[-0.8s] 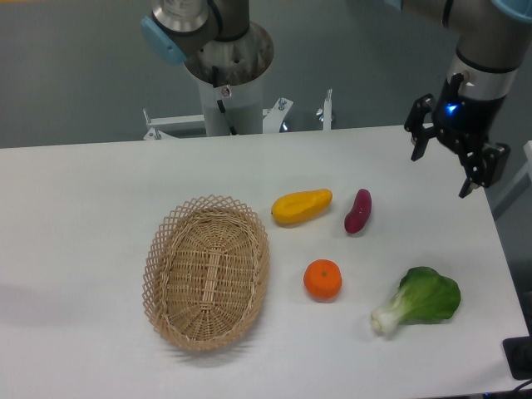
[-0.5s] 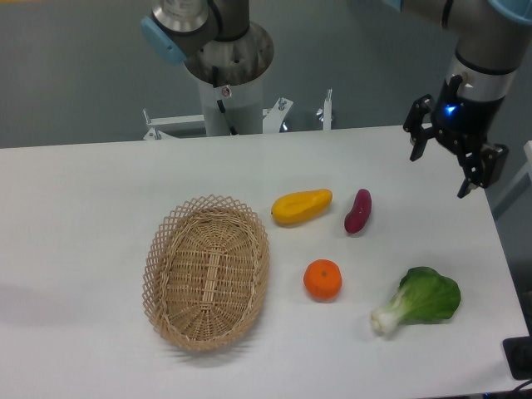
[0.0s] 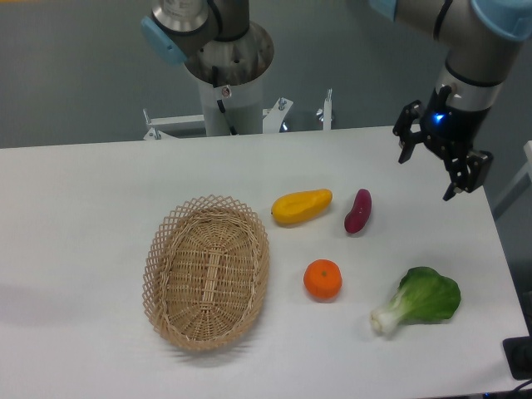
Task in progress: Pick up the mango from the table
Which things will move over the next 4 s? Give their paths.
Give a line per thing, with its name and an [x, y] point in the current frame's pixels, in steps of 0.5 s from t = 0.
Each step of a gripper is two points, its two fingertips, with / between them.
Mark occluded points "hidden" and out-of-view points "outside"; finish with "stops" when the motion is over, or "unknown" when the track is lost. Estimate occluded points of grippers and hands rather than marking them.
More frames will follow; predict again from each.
yellow mango: [301, 206] [301, 206] [301, 206] [301, 206] [301, 206] [301, 207] [313, 212] [328, 218] [338, 222]
gripper: [447, 196]/[405, 162] [423, 197]/[382, 166] [372, 215]/[339, 185] [341, 219]/[314, 187] [323, 214]/[300, 183] [314, 216]/[293, 187] [312, 212]/[303, 200] [334, 221]/[323, 208] [366, 218]/[347, 205]

